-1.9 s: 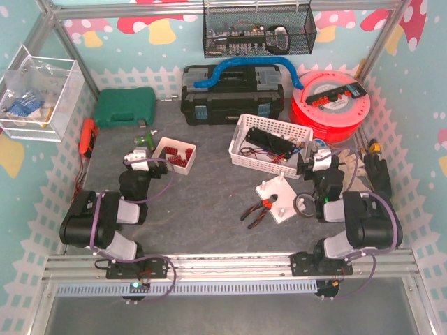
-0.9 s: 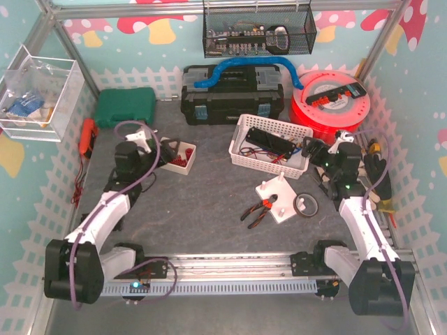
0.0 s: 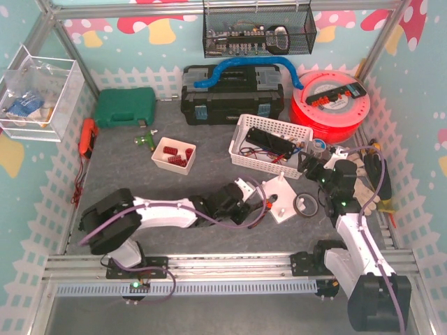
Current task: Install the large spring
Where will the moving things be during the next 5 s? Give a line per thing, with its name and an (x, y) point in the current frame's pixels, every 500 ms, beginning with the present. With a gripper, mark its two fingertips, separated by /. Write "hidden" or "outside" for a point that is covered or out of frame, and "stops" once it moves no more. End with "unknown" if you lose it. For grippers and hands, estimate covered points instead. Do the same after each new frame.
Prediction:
orange and black pliers: (260, 210) (260, 210) (260, 209) (253, 199) (211, 169) (151, 175) hidden hidden hidden (132, 172) (132, 172)
robot's left gripper: (249, 201)/(256, 209) (254, 207)/(260, 214) (256, 211)/(258, 213) (252, 201)/(254, 204) (197, 163)/(201, 163) (125, 179)/(127, 176) (134, 186)/(136, 183) (133, 179)/(136, 174) (129, 177)/(138, 162) (146, 152)/(163, 141) (203, 169)/(221, 177)
robot's right gripper: (301, 150)/(321, 158) (302, 150)/(321, 157) (303, 149)/(323, 156) (303, 150)/(323, 157) (303, 150)/(322, 157) (302, 150)/(320, 157) (301, 150)/(319, 157) (302, 151)/(320, 158) (300, 152)/(320, 160) (314, 169)/(331, 184) (312, 198)/(321, 207)

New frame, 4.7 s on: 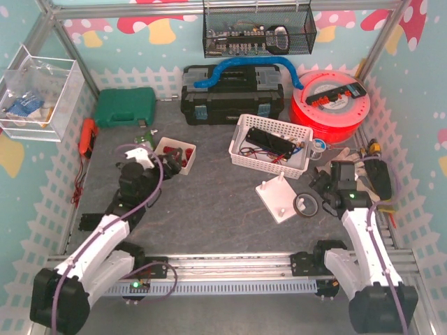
black tape ring: (305, 204) (305, 204) (304, 203) (305, 197) (314, 190) (328, 183) (338, 178) (337, 185) stops
robot's left gripper: (164, 154)/(182, 149) (206, 172)/(225, 183) (200, 165)/(220, 175) (195, 163)/(217, 173) (192, 162)/(214, 171) (187, 162)/(210, 170) (181, 161)/(205, 168) (179, 162)/(203, 167) (171, 156)/(190, 155) (171, 146)/(180, 144) (183, 151)/(190, 150)
robot's right gripper: (315, 176)/(330, 190) (311, 201)/(319, 209) (312, 201)/(316, 208) (311, 203)/(312, 205) (313, 189)/(314, 190) (326, 177)/(327, 179) (347, 185)/(348, 187) (343, 168)/(351, 183) (301, 143)/(321, 154) (276, 154)/(296, 157) (276, 153)/(297, 154)

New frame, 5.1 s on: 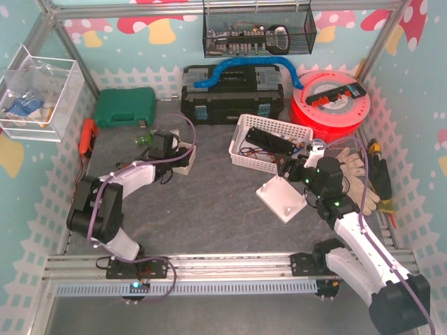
robot's left gripper: (185, 152)/(192, 152) (187, 148)/(194, 148) (181, 150)/(189, 149) (182, 148)/(192, 148) (184, 147)/(194, 147) (180, 146)/(189, 145) (184, 148)/(191, 148) (187, 148)/(191, 147) (187, 147)/(190, 147) (185, 145)/(186, 145) (177, 146)/(183, 145)
robot's right gripper: (277, 153)/(297, 153) (278, 153)/(299, 153) (279, 153)/(301, 153) (281, 152)/(302, 153) (282, 152)/(304, 152) stops

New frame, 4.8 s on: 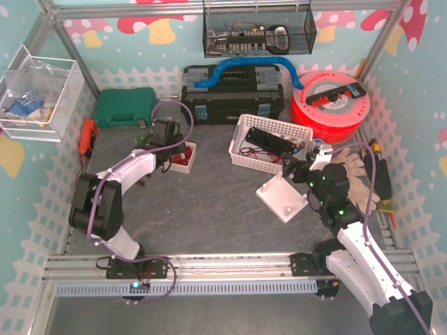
large red spring: (188, 152) hidden hidden hidden hidden hidden (214, 144) (219, 143) (224, 142) (228, 144) (239, 143)
robot's left gripper: (179, 140)/(180, 140) (179, 145)/(188, 144) (183, 148)/(194, 148) (183, 148)/(194, 147) (183, 147)/(189, 147) (182, 131)/(188, 131) (209, 142)/(215, 144) (219, 139)/(225, 143) (225, 140)/(231, 145) (225, 142)/(232, 147) (211, 141)/(235, 158)
robot's right gripper: (283, 151)/(306, 152) (284, 151)/(306, 151) (285, 151)/(307, 151) (285, 151)/(307, 152) (284, 152)/(307, 153) (272, 156)/(291, 157) (252, 138)/(260, 141) (240, 131)/(237, 143) (234, 130)/(228, 141) (237, 133)/(234, 138) (247, 133)/(244, 137)

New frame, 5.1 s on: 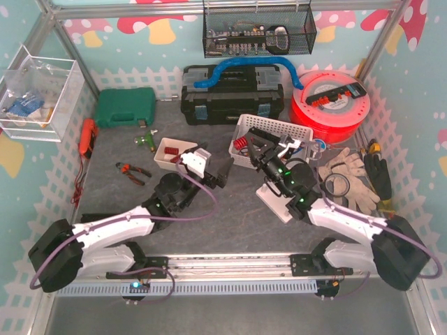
large red spring: (240, 143) (266, 160) (281, 167) (290, 170) (286, 169) (285, 167) (283, 167) hidden (280, 177) hidden hidden
robot's left gripper: (209, 143)/(234, 159) (194, 150)/(220, 158) (180, 155)/(205, 159) (181, 154)/(206, 159) (181, 154)/(206, 159) (181, 153)/(205, 158) (180, 153)/(205, 158) (180, 153)/(205, 158) (177, 153)/(202, 157) (160, 144)/(176, 141) (165, 139)/(176, 136)
robot's right gripper: (250, 133)/(248, 136) (269, 151)/(274, 152) (278, 170)/(286, 169) (287, 164)/(294, 164) (282, 165)/(289, 165) (281, 162)/(288, 161) (279, 163)/(286, 162) (279, 163)/(289, 162) (273, 144)/(295, 142) (261, 161)/(284, 153) (262, 162)/(284, 155)

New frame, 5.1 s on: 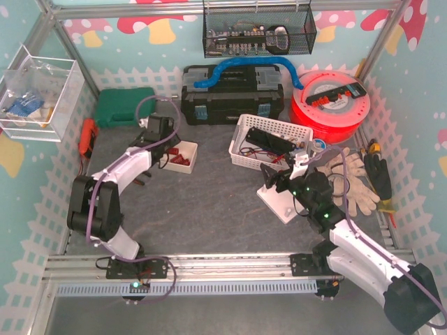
robot's left gripper: (166, 138)/(177, 131) (173, 148)/(176, 142) (173, 149)/(176, 144) (172, 152)/(177, 144) (173, 149)/(176, 144) (173, 150)/(178, 143) (174, 151)/(179, 143) (173, 153)/(178, 145) (174, 152)/(177, 147) (172, 145)/(175, 139) (185, 142)/(190, 140)

